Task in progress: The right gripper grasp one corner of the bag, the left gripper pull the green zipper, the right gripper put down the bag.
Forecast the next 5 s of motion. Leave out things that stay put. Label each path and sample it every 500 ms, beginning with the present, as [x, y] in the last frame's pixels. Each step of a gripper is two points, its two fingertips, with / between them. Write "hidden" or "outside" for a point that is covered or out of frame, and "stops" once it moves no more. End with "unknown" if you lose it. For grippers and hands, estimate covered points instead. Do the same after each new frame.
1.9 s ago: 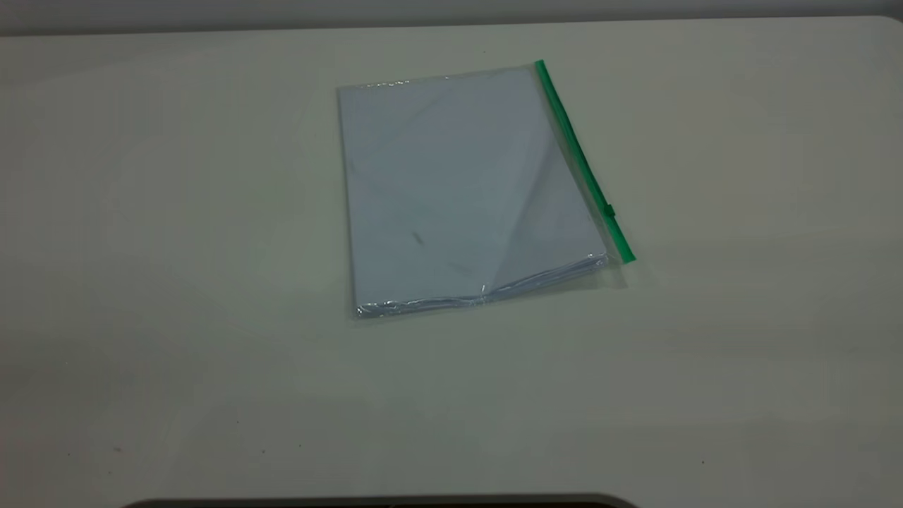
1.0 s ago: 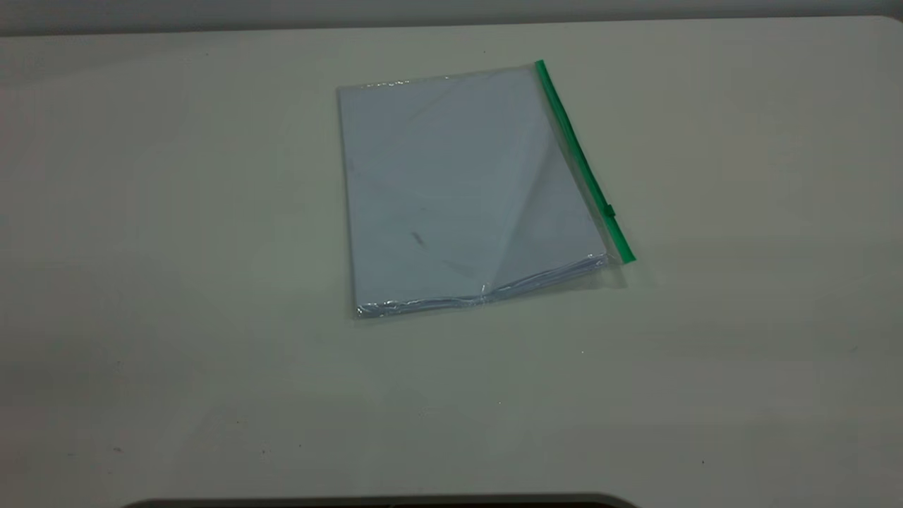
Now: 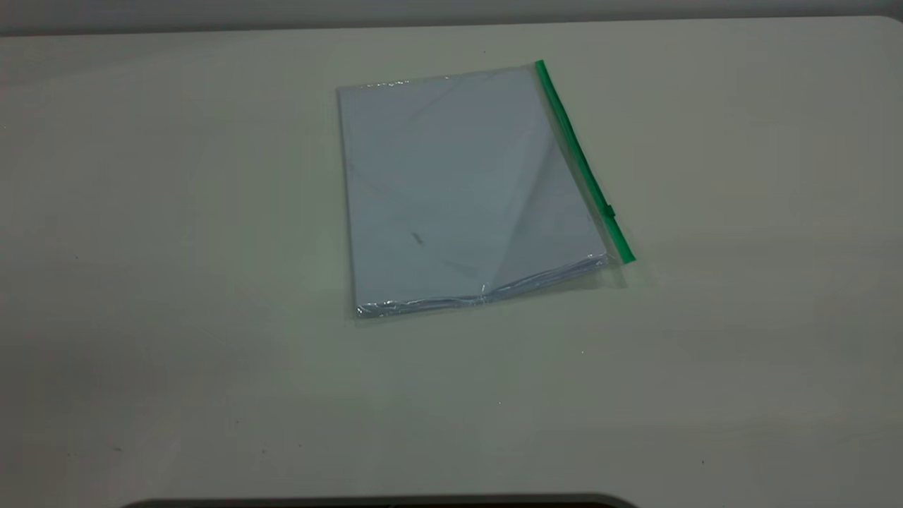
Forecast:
robot's right gripper: outside outside [842, 100]/[896, 122] [678, 187]/[713, 222] [630, 277]/[659, 313] [567, 279]/[589, 326] [557, 305]/[596, 317] [614, 237]/[648, 256] [638, 233]/[675, 254] [605, 238]/[639, 260] [590, 226]/[622, 249]

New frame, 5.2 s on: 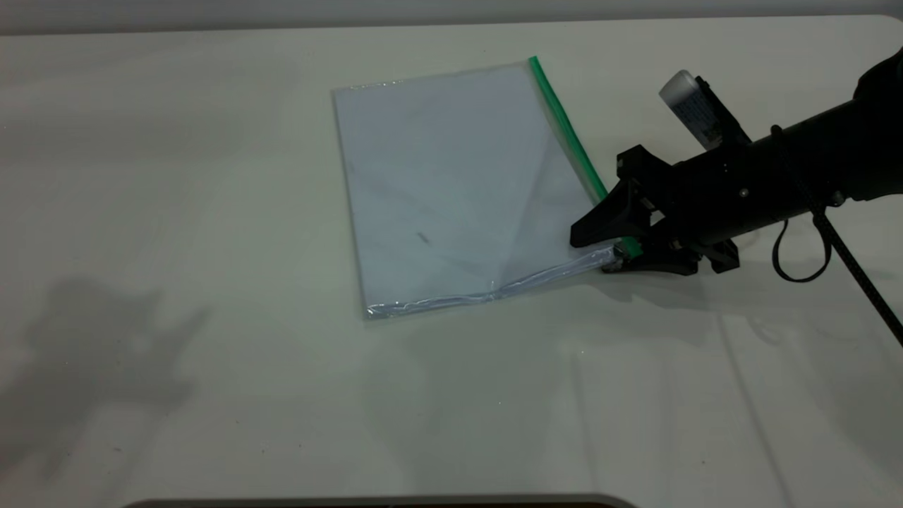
clear plastic bag with green zipper: [468, 189] [466, 188] [480, 202] [481, 218] [436, 203] stops
robot's left gripper: outside outside outside outside outside [453, 1]/[468, 19] [512, 42]/[520, 68] [517, 72]/[526, 99] [531, 51]/[540, 74] [527, 61]/[533, 77] [527, 66]/[529, 73]
robot's right gripper: [583, 238]/[613, 263] [593, 246]/[609, 260] [598, 252]/[600, 254] [628, 154]/[630, 154] [568, 124]/[569, 122] stops

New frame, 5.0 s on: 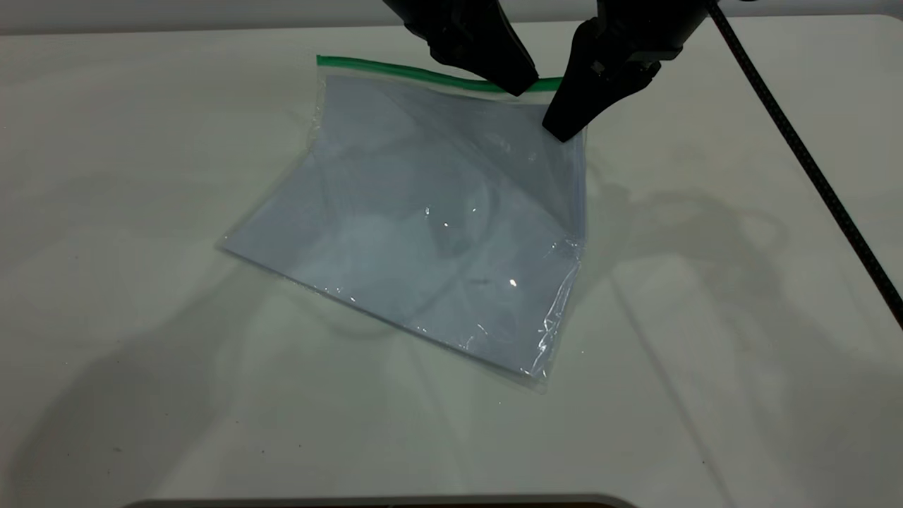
clear plastic bag with green zipper: [432, 209] [444, 201] [459, 190] [463, 187] [464, 188] [467, 189] [470, 190] [473, 190] [473, 190] [465, 181] [485, 174]
robot's left gripper: [527, 66]/[529, 73] [524, 61]/[526, 66] [484, 48]/[486, 53] [414, 41]/[417, 47] [388, 49]/[391, 55] [427, 12]/[435, 35] [447, 44]/[455, 69] [450, 68]/[453, 78] [444, 67]/[446, 72] [417, 64]/[418, 69] [394, 74]/[395, 79]
robot's right gripper: [566, 125]/[567, 124] [578, 101]/[580, 100] [585, 82]/[586, 81] [579, 68]/[581, 67] [580, 70]/[582, 69] [578, 68]/[579, 67] [578, 68]/[579, 67] [581, 68]/[582, 67] [582, 67]/[583, 66] [574, 53]/[576, 52] [602, 37]/[603, 36]

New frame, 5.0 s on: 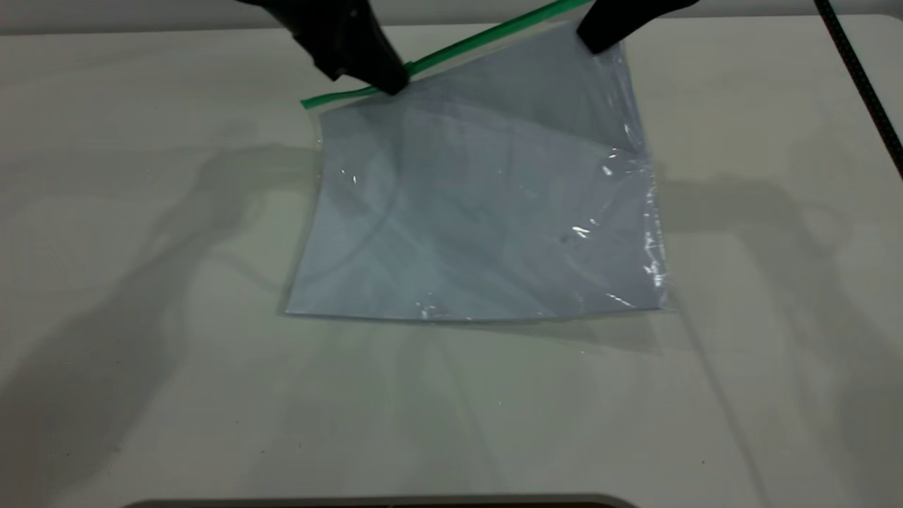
clear plastic bag with green zipper: [485, 174] [497, 173] [508, 172] [512, 172] [512, 172] [511, 171] [507, 168] [503, 164] [504, 165] [504, 178] [499, 227]
robot's left gripper: [394, 74]/[395, 79] [328, 72]/[329, 77] [416, 19]/[421, 38] [441, 43]/[449, 65] [446, 46]/[450, 58] [441, 52]/[446, 64] [435, 56]/[436, 59] [377, 69]/[378, 71] [307, 89]/[308, 91] outside/[311, 8] outside
robot's right gripper: [602, 37]/[603, 36] [623, 38]/[624, 37] [620, 37]/[622, 37] [619, 37]/[621, 37] [619, 38]/[621, 37] [619, 38]/[621, 37] [618, 36]/[619, 36] [607, 25]/[608, 25] [606, 25]/[608, 25] [608, 24]/[613, 22] outside

